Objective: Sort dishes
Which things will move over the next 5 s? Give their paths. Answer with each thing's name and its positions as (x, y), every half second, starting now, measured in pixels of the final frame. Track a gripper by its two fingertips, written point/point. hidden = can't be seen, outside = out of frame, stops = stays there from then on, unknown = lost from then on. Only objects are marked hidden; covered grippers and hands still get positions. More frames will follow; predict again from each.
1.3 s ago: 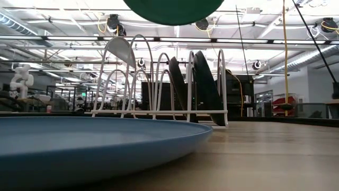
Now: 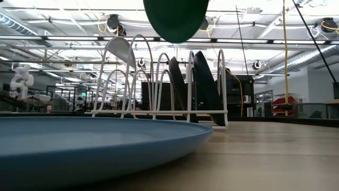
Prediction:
green plate: (176, 11) (171, 26) (165, 42) (160, 57) (155, 68) (153, 77) stops
left gripper: outside outside outside outside outside outside outside (14, 58)/(39, 66) (1, 121)/(5, 116) (0, 126)/(2, 122) (1, 130)/(2, 128)
right gripper: outside outside outside (160, 19)/(162, 22) (156, 12)/(161, 16) (153, 7)/(158, 11) outside outside outside outside outside

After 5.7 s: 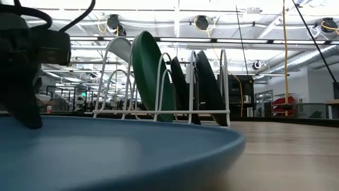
blue plate: (112, 155) (75, 106) hidden (79, 1) (95, 3) (128, 7) (153, 5) (151, 5) (147, 13) (143, 28) (137, 39)
left gripper: (36, 128)/(37, 130) (58, 56)/(56, 58) outside outside outside outside outside outside outside outside outside

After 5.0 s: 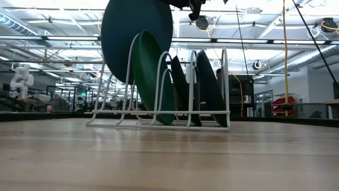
blue plate: (137, 39) (136, 75) stops
left gripper: outside outside outside outside outside (98, 33)/(96, 31) (97, 41)/(96, 39) (89, 47)/(88, 45) (88, 54)/(87, 53) (88, 56)/(87, 55) (88, 57)/(87, 56)
right gripper: (154, 0)/(156, 0) (151, 3)/(158, 0) outside outside outside (222, 11)/(224, 8) (242, 31)/(243, 29) (251, 39)/(252, 37) (259, 47)/(261, 45) (263, 50)/(264, 48) (263, 50)/(265, 48)

